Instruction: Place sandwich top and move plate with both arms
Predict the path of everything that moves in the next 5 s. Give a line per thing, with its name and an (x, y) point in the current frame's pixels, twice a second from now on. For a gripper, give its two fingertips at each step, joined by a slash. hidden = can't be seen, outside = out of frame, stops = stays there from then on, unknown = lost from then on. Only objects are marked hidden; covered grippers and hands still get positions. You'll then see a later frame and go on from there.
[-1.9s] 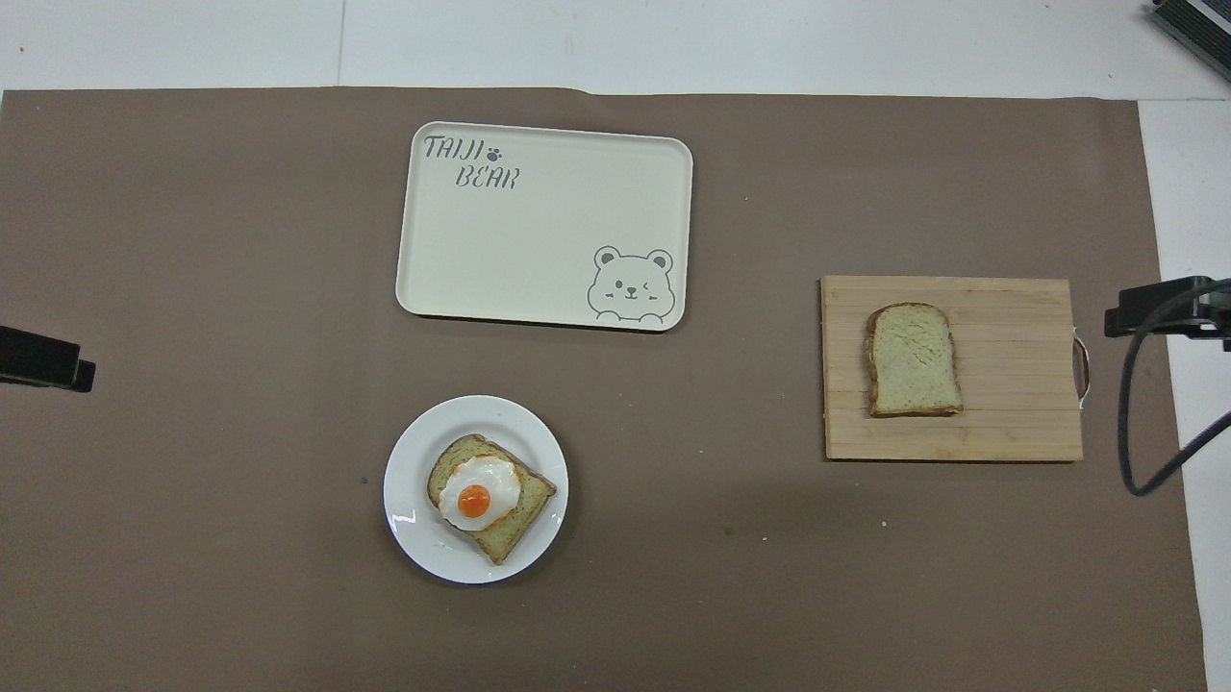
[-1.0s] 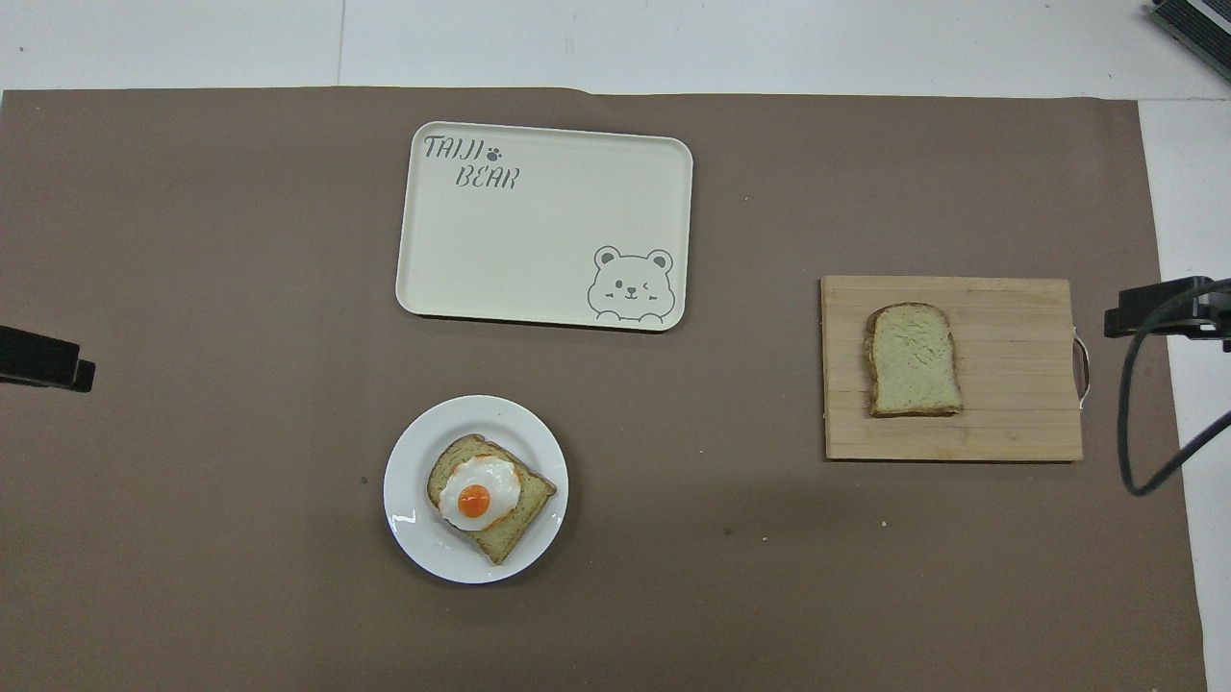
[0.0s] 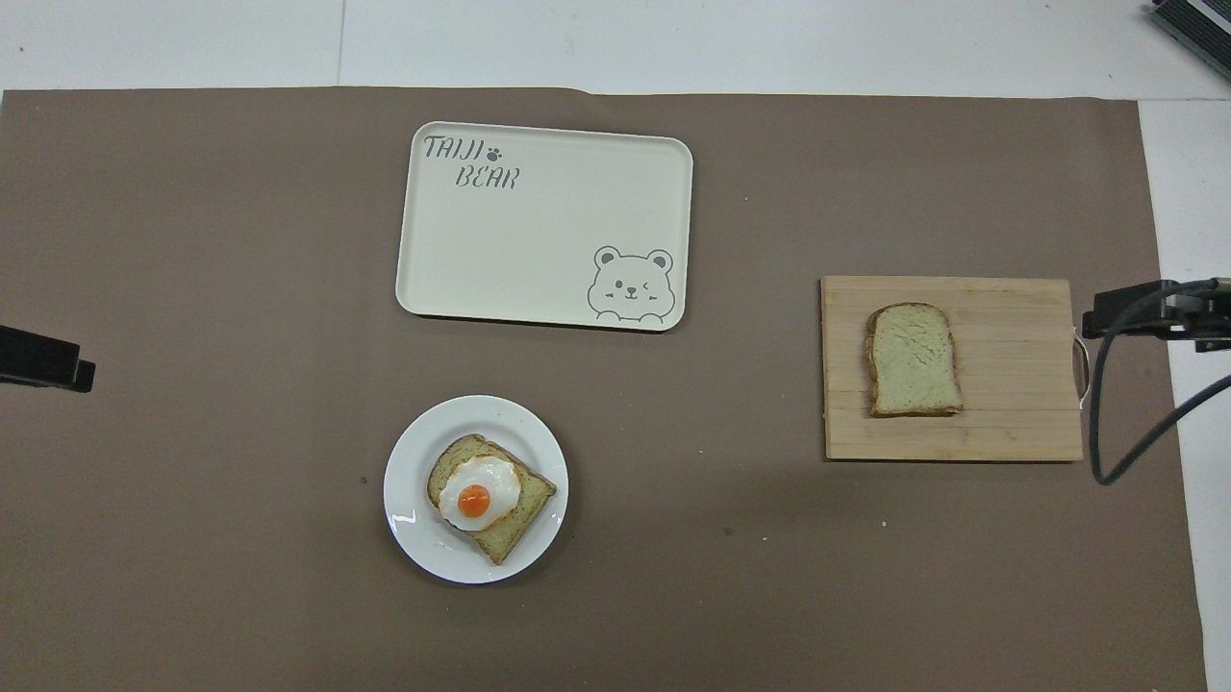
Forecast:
plain bread slice: (914, 359) (914, 359) (914, 359) (914, 359) (914, 359) (914, 359) (914, 359) (912, 358) (901, 352) (810, 372) (700, 401)
robot's right gripper: (1199, 338)/(1092, 326) (1160, 327)/(1060, 315) (1081, 310)/(994, 302) (1031, 309)/(957, 308) (996, 329)/(933, 330) (979, 334)/(921, 333) (946, 333)/(932, 333) (943, 333)/(939, 333) (948, 319)/(943, 319) (846, 339)/(841, 340) (741, 369)/(736, 369)

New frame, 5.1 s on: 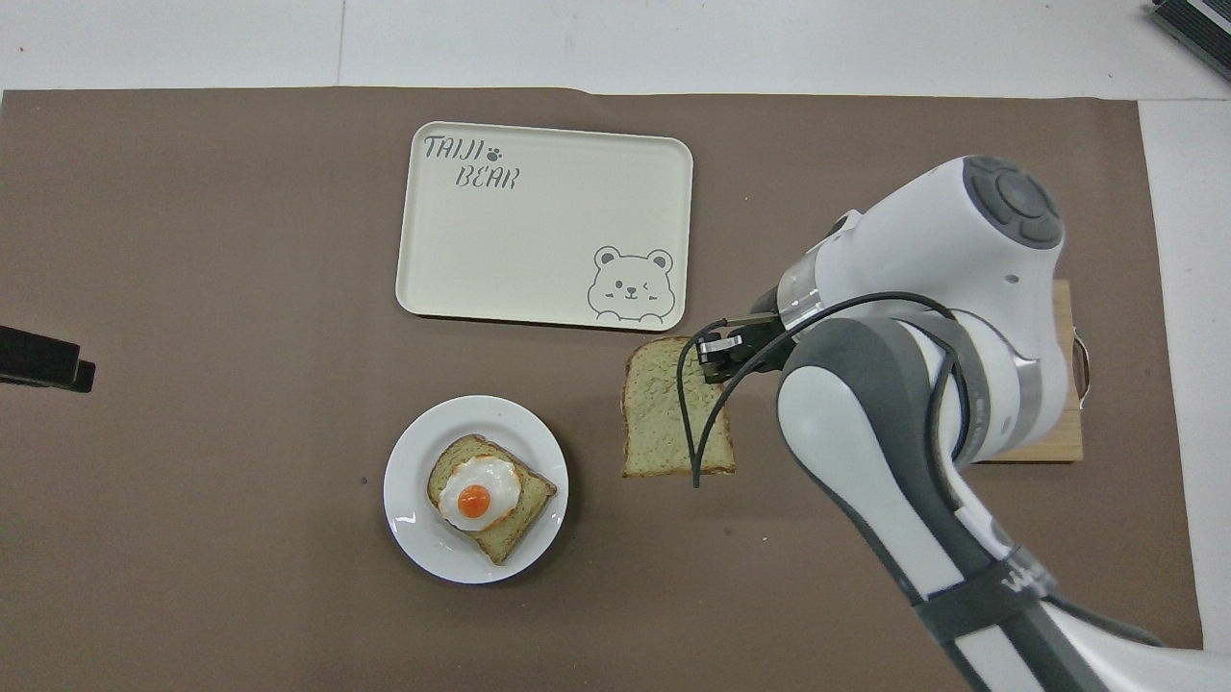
plain bread slice: (677, 408) (553, 444) (487, 463) (470, 464) stops
robot's left gripper: (74, 375)/outside (74, 375)/outside (74, 375)/outside (74, 375)/outside (74, 375)/outside (136, 401)/(27, 398) (263, 424)/(187, 419) (323, 446)/(267, 436) (367, 467)/(322, 459) (406, 473)/(374, 469) (418, 481)/(399, 479)
robot's right gripper: (709, 374)/(703, 375) (591, 412)/(585, 413) (513, 435)/(508, 435) (504, 435)/(499, 436) (521, 430)/(488, 433) (612, 362)/(539, 374) (748, 319)/(667, 324) (889, 296)/(798, 291) (1011, 299)/(909, 284) (1137, 313)/(1024, 286) (1178, 344)/(1065, 322)

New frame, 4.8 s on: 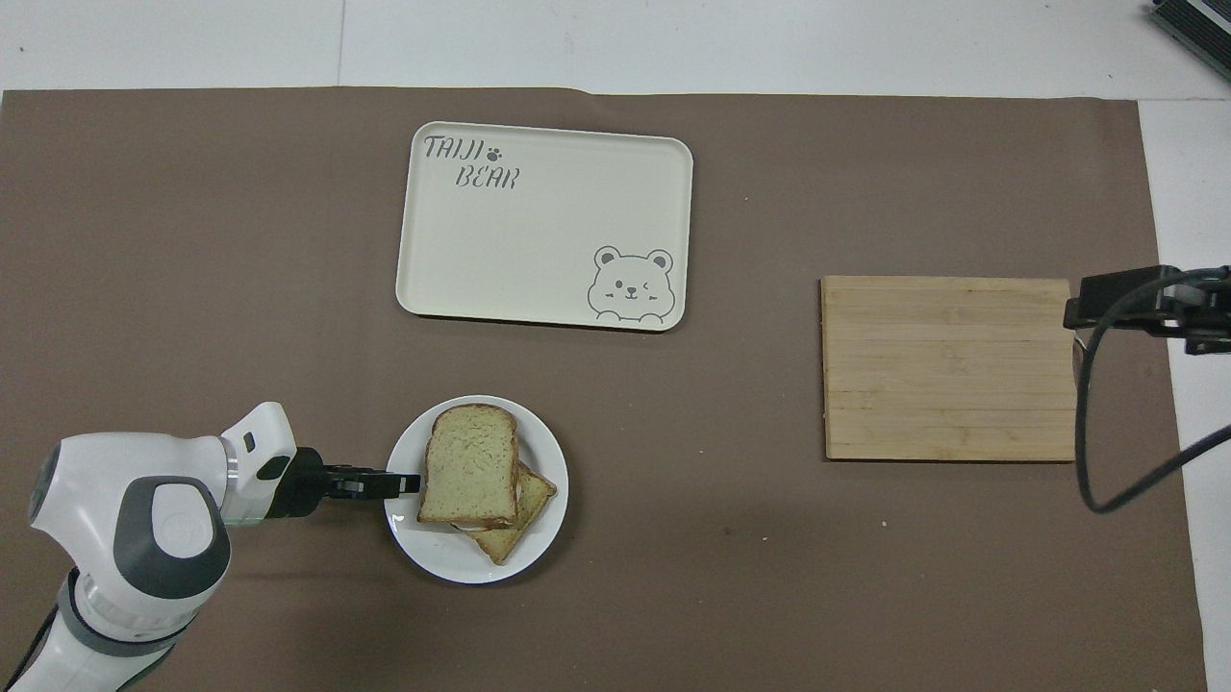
plain bread slice: (467, 465) (471, 467) (467, 449) (457, 372) (456, 296) (487, 228) (523, 203) (541, 194) stops
round white plate: (475, 488) (479, 490) (475, 470) (467, 397) (468, 322) (498, 253) (530, 227) (547, 217) stops
toast with fried egg: (489, 498) (492, 499) (490, 479) (484, 405) (485, 330) (515, 260) (544, 232) (559, 221) stops
robot's left gripper: (413, 479)/(388, 476) (420, 483)/(416, 483) (416, 467)/(413, 467) (394, 417)/(391, 417) (406, 334)/(403, 335) (431, 269)/(428, 271) (477, 235)/(473, 237) (498, 213)/(469, 226) (423, 200)/(363, 221) (318, 245)/(234, 252) (135, 292)/(37, 288)
robot's right gripper: (1189, 337)/(1074, 314) (1180, 343)/(1067, 335) (1199, 352)/(1084, 347) stops

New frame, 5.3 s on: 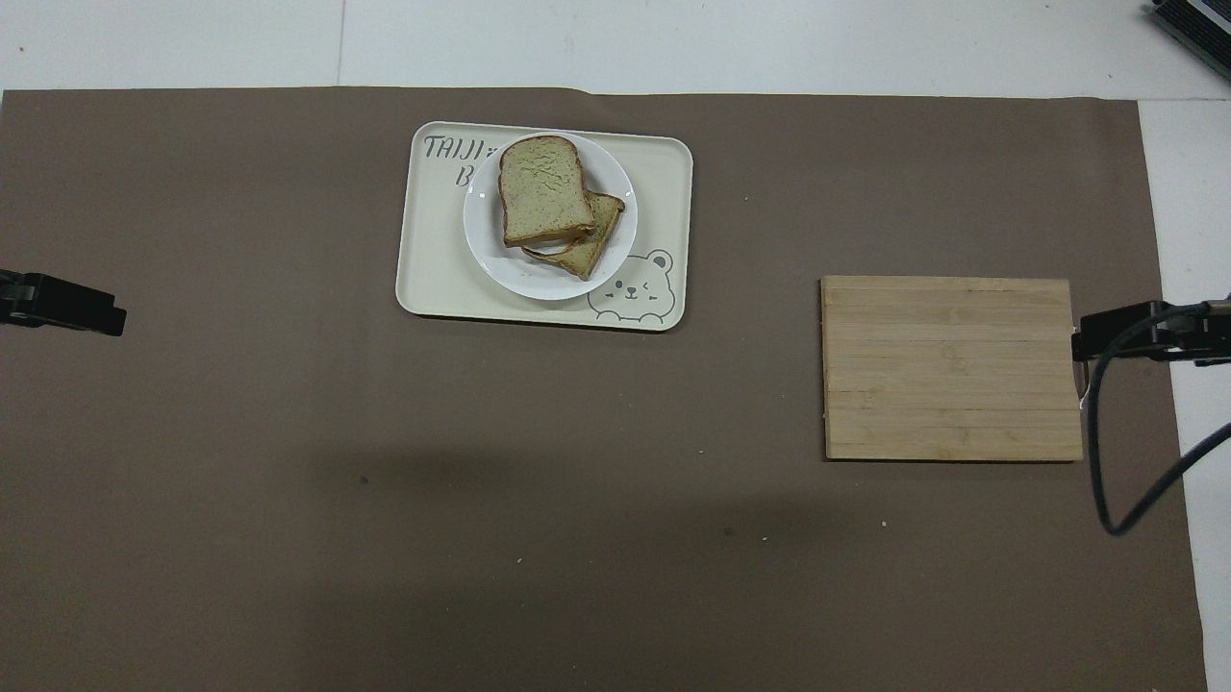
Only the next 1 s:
robot's left gripper: (107, 320)/outside (76, 330)/outside (74, 332)/outside

